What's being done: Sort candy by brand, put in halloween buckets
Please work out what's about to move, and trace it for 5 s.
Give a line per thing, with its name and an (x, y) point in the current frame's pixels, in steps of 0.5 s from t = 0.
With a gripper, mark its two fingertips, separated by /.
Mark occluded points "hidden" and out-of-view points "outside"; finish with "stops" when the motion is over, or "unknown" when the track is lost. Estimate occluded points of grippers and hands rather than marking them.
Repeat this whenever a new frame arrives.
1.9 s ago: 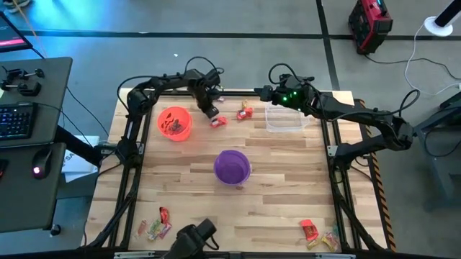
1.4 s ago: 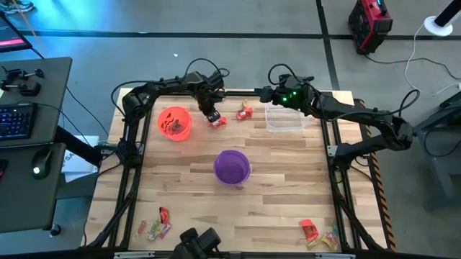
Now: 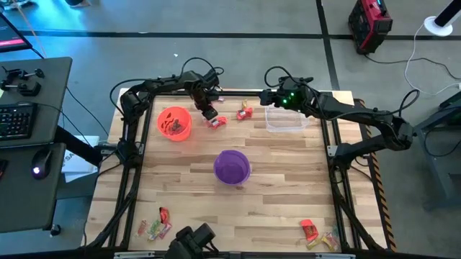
robot's left gripper: (206, 113)/(209, 117) (204, 117)/(207, 120) (207, 109)/(207, 109) (189, 108)/(189, 108) (168, 116)/(171, 118) (185, 132)/(190, 136) (163, 207)/(165, 215) (151, 218)/(157, 225) (152, 218)/(158, 223) (151, 208)/(151, 209) (177, 130)/(177, 131)
robot's right gripper: (258, 93)/(264, 94) (257, 93)/(264, 94) (258, 93)/(265, 94) (259, 89)/(266, 90) (255, 94)/(261, 95) (269, 104)/(275, 101) (267, 114)/(272, 110) (265, 114)/(271, 111) (260, 119)/(267, 116) stops

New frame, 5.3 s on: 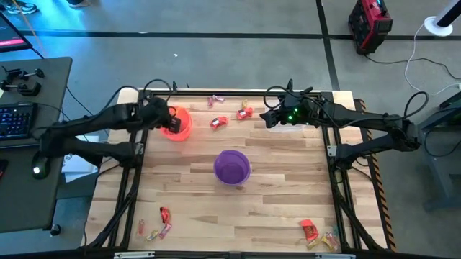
teal wrapped candy: (335, 230) (335, 230) (335, 230) (335, 230) (335, 230) (335, 230) (335, 230) (330, 229) (288, 190) (239, 149) (201, 131)
robot's left gripper: (171, 117)/(172, 117) (173, 117)/(179, 120) (181, 125)/(186, 128) (184, 128)/(189, 132) (185, 130)/(190, 133) (185, 129)/(190, 132) (184, 128)/(190, 131) (184, 128)/(190, 131) (184, 128)/(190, 131) (201, 118)/(203, 121) (177, 85)/(178, 87)
robot's right gripper: (260, 115)/(267, 113) (261, 116)/(268, 114) (273, 164)/(280, 160) (301, 211)/(311, 208) (323, 229)/(333, 224) (327, 229)/(335, 222) (334, 229)/(339, 223) (330, 226)/(330, 225) (298, 178)/(298, 178) (245, 138)/(245, 138) (206, 129)/(206, 129)

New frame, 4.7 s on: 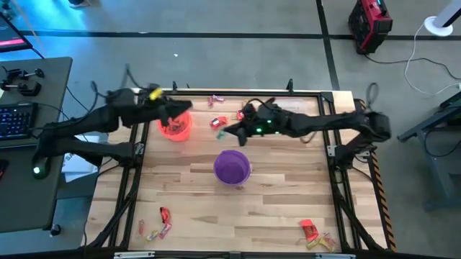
teal wrapped candy: (220, 134) (189, 129) (171, 124) (173, 124) (174, 125) hidden (174, 125) stops
robot's left gripper: (191, 102)/(192, 104) (179, 86)/(180, 88) (181, 86)/(182, 89) (180, 86)/(182, 89) (179, 84)/(181, 87) (199, 139)/(199, 145) (153, 192)/(158, 198) (140, 214)/(144, 221) (144, 219)/(147, 226) (141, 218)/(144, 225) (141, 219)/(143, 224)
robot's right gripper: (225, 130)/(225, 130) (194, 123)/(194, 123) (177, 117)/(177, 117) (179, 120)/(184, 114) (218, 134)/(220, 126) (259, 131)/(264, 123) (270, 136)/(276, 131) stops

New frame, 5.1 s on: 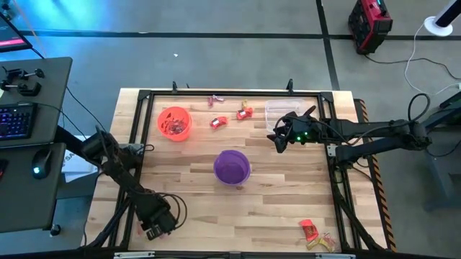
red candy in clear wrapper: (139, 228) (138, 229) (140, 232) hidden hidden (168, 128) stops
robot's left gripper: (140, 220)/(142, 225) (138, 221)/(140, 226) (142, 226)/(142, 226) (170, 190)/(170, 190) (175, 118)/(175, 118) (170, 114)/(171, 114) (173, 115)/(178, 117) (195, 108)/(199, 110) (208, 114)/(212, 116) (210, 109)/(213, 112) (210, 109)/(213, 113)
robot's right gripper: (267, 136)/(273, 131) (268, 136)/(273, 131) (268, 136)/(273, 131) (268, 136)/(273, 131) (265, 132)/(271, 128) (264, 120)/(269, 118) (263, 121)/(269, 119) (260, 137)/(264, 132) (301, 195)/(308, 190) (321, 228)/(328, 220) (326, 238)/(331, 229)

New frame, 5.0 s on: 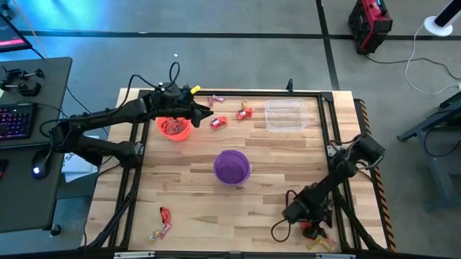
red candy in clear wrapper: (329, 240) (328, 239) (326, 237) (315, 210) (254, 155) (203, 132) (176, 117) (176, 120) (176, 123) stops
robot's left gripper: (210, 109)/(213, 113) (210, 109)/(213, 112) (210, 109)/(213, 112) (210, 108)/(213, 112) (212, 101)/(214, 104) (183, 72)/(183, 76) (184, 71)/(184, 75) (185, 73)/(185, 77) (186, 75)/(187, 80) (187, 83)/(189, 88) (203, 103)/(207, 106)
robot's right gripper: (326, 238)/(331, 229) (326, 240)/(331, 231) (327, 234)/(327, 234) (313, 205)/(313, 205) (253, 153)/(253, 153) (204, 128)/(204, 128) (178, 113)/(178, 113) (175, 116)/(180, 113) (184, 118)/(189, 112) (219, 102)/(223, 94) (252, 112)/(258, 105)

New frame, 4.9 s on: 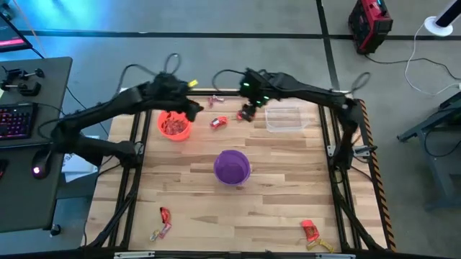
pink wrapped candy: (210, 101) (210, 101) (210, 101) hidden hidden hidden hidden hidden (229, 181) stops
robot's left gripper: (199, 104)/(203, 108) (209, 99)/(214, 101) (207, 97)/(213, 98) (208, 102)/(213, 103) (217, 91)/(218, 92) (226, 153)/(226, 153) (230, 162)/(230, 167) (223, 181)/(222, 191) (216, 163)/(218, 172) (175, 188)/(181, 195) (148, 230)/(156, 237)
robot's right gripper: (245, 110)/(250, 102) (269, 126)/(277, 122) (268, 135)/(275, 131) (267, 130)/(274, 126) (264, 116)/(271, 111) (267, 112)/(273, 105) (263, 130)/(268, 123) (279, 168)/(285, 161) (278, 188)/(283, 179) (274, 177)/(279, 168) (269, 168)/(274, 159)

